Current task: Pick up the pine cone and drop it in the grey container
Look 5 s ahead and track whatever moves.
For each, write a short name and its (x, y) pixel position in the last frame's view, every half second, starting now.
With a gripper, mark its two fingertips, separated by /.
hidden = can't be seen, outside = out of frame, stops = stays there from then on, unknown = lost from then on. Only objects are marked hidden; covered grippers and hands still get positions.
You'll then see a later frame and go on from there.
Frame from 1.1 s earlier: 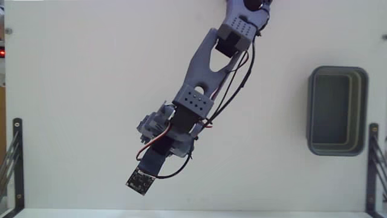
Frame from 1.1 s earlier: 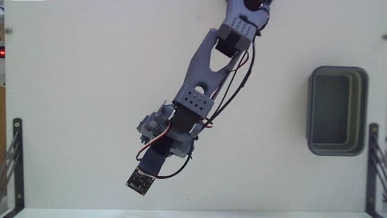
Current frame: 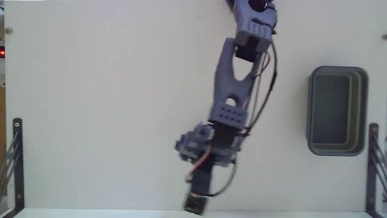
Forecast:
brown pine cone: hidden (249, 157) (291, 147) (314, 130) (336, 114) (339, 114) (322, 119) (319, 125) stops
gripper: (201, 166)/(205, 153) (253, 171)/(253, 156) (302, 157)/(298, 143) (339, 136)/(331, 123) (354, 123)/(345, 111) (356, 123)/(346, 110) (359, 121)/(322, 76) (359, 121)/(322, 76) (350, 119)/(316, 73) (329, 120)/(302, 70) (304, 113)/(285, 62)

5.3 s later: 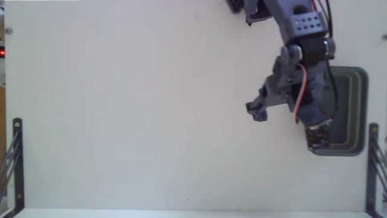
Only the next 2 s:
gripper: (289, 108)/(276, 56) (270, 98)/(265, 47) (261, 91)/(260, 42) stops

